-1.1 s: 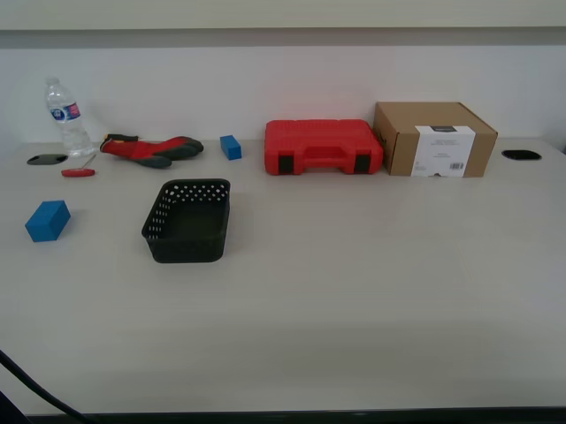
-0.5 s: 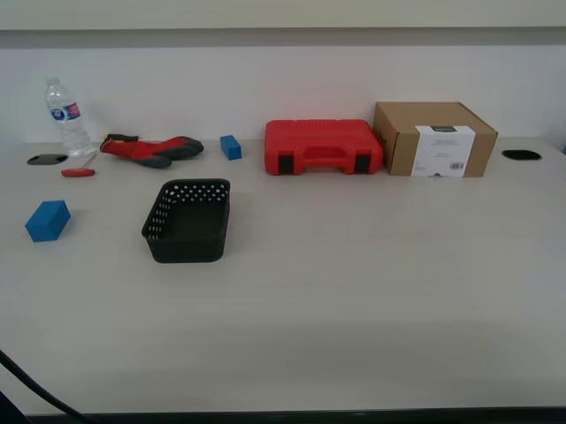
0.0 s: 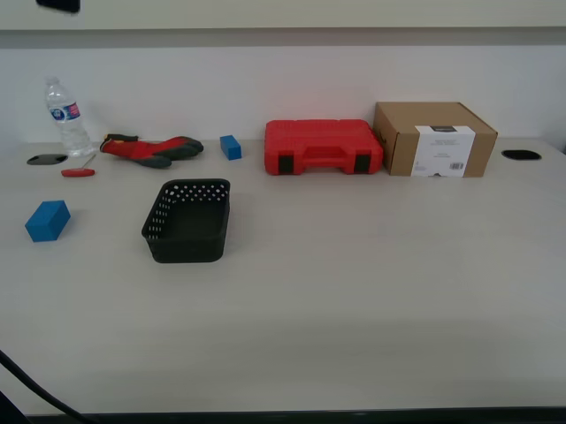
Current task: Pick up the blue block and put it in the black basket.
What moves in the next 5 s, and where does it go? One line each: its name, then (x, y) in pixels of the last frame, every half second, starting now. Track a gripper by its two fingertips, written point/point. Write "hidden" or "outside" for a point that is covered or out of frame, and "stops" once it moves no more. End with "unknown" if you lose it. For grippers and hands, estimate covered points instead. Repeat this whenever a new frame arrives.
large blue block: (48, 221) (48, 221) (48, 221) (49, 220) (53, 219) (76, 186) (101, 181) (123, 229) (140, 221) (167, 208) (190, 212)
robot's left gripper: outside (16, 164)/(16, 164) (16, 195)/(16, 195) (23, 185)/(55, 185) (54, 230)/(73, 228) (54, 151)/(72, 147) (86, 198)/(131, 199) (116, 192)/(120, 191) (129, 224)/(149, 221) (150, 119)/(169, 120) (203, 206)/(219, 208)

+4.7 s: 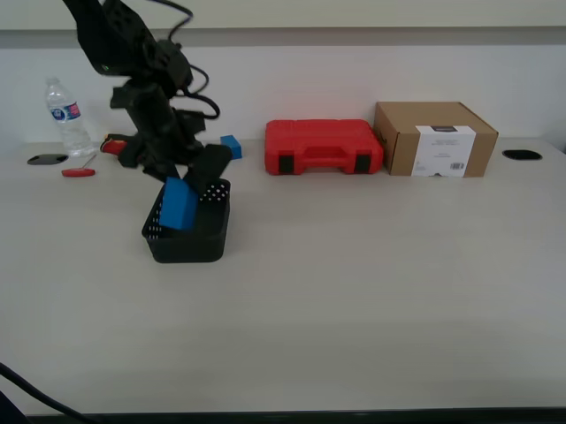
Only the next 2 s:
large blue block: (179, 203) (197, 218) (207, 230) stops
black plastic basket: (187, 221) (187, 236) stops
robot's left gripper: (187, 193)/(204, 195) (200, 204)/(222, 207) (208, 131)/(208, 132) (212, 126)/(212, 126) (210, 125)/(210, 125)

